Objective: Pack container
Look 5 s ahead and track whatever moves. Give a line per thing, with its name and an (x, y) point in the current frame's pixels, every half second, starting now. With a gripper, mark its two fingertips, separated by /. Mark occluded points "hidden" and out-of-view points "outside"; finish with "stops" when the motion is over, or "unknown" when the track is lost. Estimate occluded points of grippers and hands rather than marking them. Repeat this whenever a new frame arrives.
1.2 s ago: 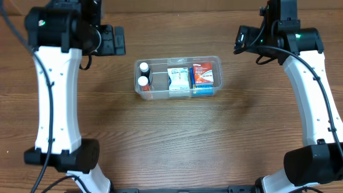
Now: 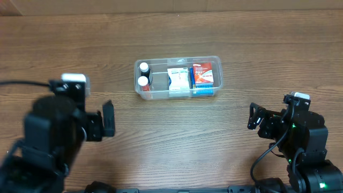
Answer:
robot's left gripper: (70, 100)/(111, 102) (75, 118)/(109, 114) (81, 123)/(113, 121) (83, 123)/(114, 121) (83, 123)/(114, 121) (83, 123)/(114, 121) (83, 123)/(114, 121) (83, 123)/(114, 121) (83, 129)/(113, 124) (88, 111)/(118, 111) (91, 113)/(121, 115)
robot's right gripper: (252, 107)/(281, 112) (252, 107)/(281, 112) (252, 107)/(281, 112) (250, 106)/(279, 106) (247, 109)/(277, 106) (241, 111)/(270, 106) stops

